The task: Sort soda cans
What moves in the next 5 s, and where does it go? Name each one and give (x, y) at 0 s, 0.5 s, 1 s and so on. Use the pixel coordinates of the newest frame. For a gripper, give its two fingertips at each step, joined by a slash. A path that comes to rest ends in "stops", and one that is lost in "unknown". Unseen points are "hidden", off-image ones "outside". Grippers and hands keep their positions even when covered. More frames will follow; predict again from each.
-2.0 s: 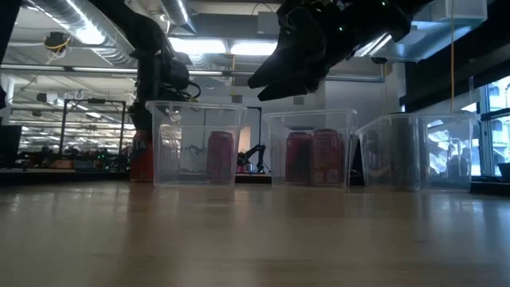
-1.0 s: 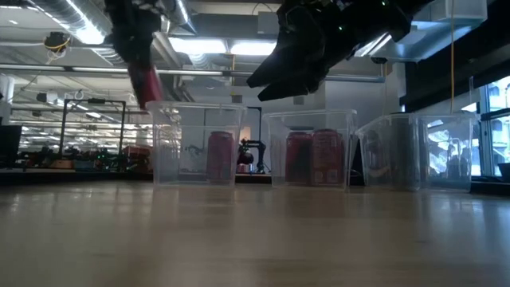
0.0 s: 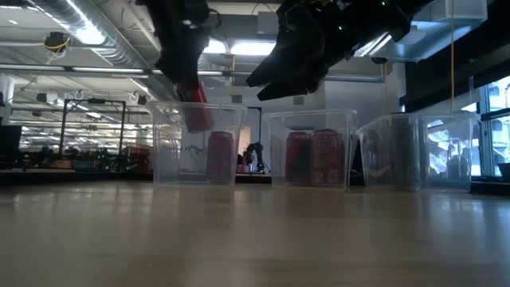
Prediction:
red soda can: (195, 106) (190, 136) (190, 152) (190, 155) stops
left gripper: (187, 102)/(194, 96) (186, 129)/(192, 126) (187, 144)/(193, 142) (186, 145)/(194, 143) (183, 121)/(194, 120) (178, 92)/(188, 89) (159, 51)/(163, 39) (132, 30)/(136, 26) outside outside outside
right gripper: (247, 83)/(258, 98) (246, 94)/(257, 107) (243, 99)/(255, 111) (243, 99)/(254, 111) (243, 98)/(254, 111) (243, 98)/(254, 112) (243, 98)/(254, 112) (243, 97)/(253, 110) (241, 86)/(249, 102) (253, 48)/(253, 85) (264, 26)/(262, 72)

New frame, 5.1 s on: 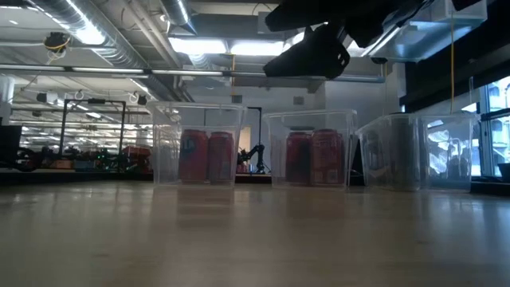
red soda can: hidden hidden hidden hidden hidden hidden (56, 32) (175, 50) (214, 76) (215, 120) (211, 143)
left gripper: outside outside outside outside outside outside (32, 20)/(80, 8) (162, 42)/(181, 37) (200, 69)/(221, 66) (202, 112)/(223, 113) (200, 135)/(219, 137)
right gripper: (266, 23)/(264, 70) (264, 26)/(263, 72) (264, 27)/(263, 73) (263, 27)/(263, 73) (263, 26)/(263, 73) (263, 26)/(263, 73) (264, 28)/(264, 73) (261, 33)/(264, 73) (249, 69)/(260, 95) (237, 85)/(253, 107) (237, 84)/(253, 106)

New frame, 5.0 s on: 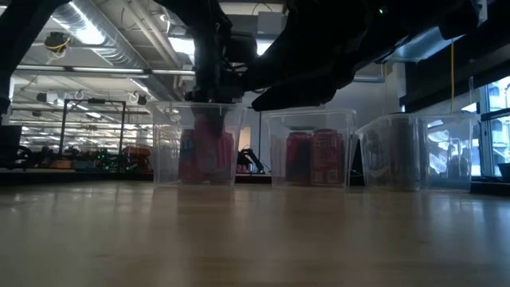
red soda can: (211, 143) (214, 149) (217, 154) stops
left gripper: (200, 135)/(219, 137) (201, 134)/(221, 140) (203, 134)/(222, 142) (201, 99)/(217, 103) (189, 26)/(200, 31) outside (194, 2)/(199, 6) outside outside outside outside
right gripper: (237, 84)/(253, 106) (236, 84)/(252, 106) (236, 84)/(252, 105) (237, 83)/(252, 105) (237, 83)/(252, 105) (240, 88)/(254, 108) (244, 99)/(258, 115) stops

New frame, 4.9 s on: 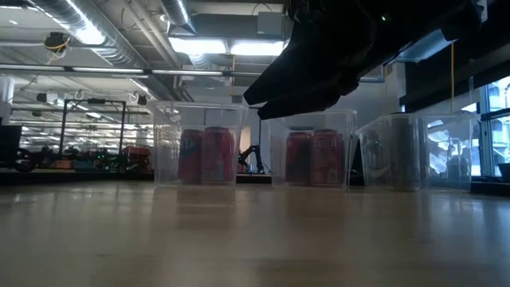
red soda can: hidden hidden hidden hidden hidden hidden hidden hidden hidden (73, 27) (143, 40)

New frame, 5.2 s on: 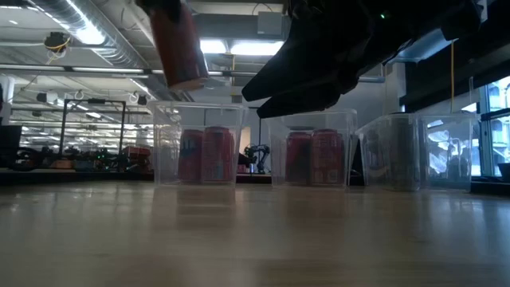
red soda can: (178, 47) (184, 72) (185, 101) (184, 129) (184, 140) (185, 148) (185, 155) stops
left gripper: (165, 28)/(178, 23) (172, 58)/(188, 58) (174, 87)/(191, 88) (175, 115)/(192, 116) (179, 115)/(195, 116) (184, 108)/(199, 109) (189, 101)/(203, 102) (195, 81)/(200, 78) (194, 103)/(197, 102) (193, 128)/(196, 128) (183, 108)/(186, 107)

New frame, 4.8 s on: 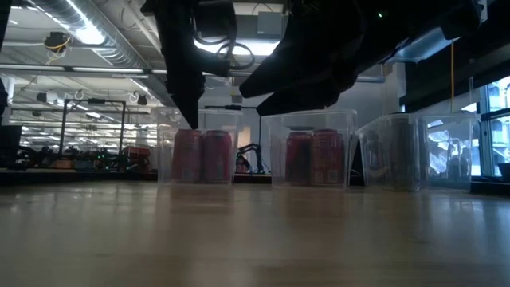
clear plastic bin: (197, 147) (197, 147) (197, 147) (197, 147) (197, 147) (197, 147) (197, 147) (192, 147) (187, 147) stops
clear plastic bin: (311, 149) (311, 149) (311, 149) (311, 149) (311, 149) (307, 149) (295, 148) (285, 148) (280, 148) stops
dark red soda can: (299, 158) (299, 158) (299, 158) (299, 158) (299, 158) (294, 158) (277, 157) (265, 157) (261, 157) stops
dark red soda can: (328, 158) (328, 158) (328, 158) (328, 158) (328, 158) (322, 158) (305, 157) (293, 157) (289, 157) stops
left gripper: (194, 129)/(197, 128) (166, 75)/(170, 74) (136, 71)/(141, 70) (112, 78)/(117, 76) (116, 78)/(121, 75) (121, 75)/(125, 72) stops
right gripper: (240, 92)/(257, 111) (237, 84)/(255, 109) (269, 88)/(282, 103) (301, 98)/(311, 102) (305, 123)/(310, 124) (302, 132)/(305, 133) (295, 132)/(298, 133) (285, 132)/(288, 133) (281, 129)/(284, 130) (292, 111)/(295, 112) (373, 65)/(377, 65)

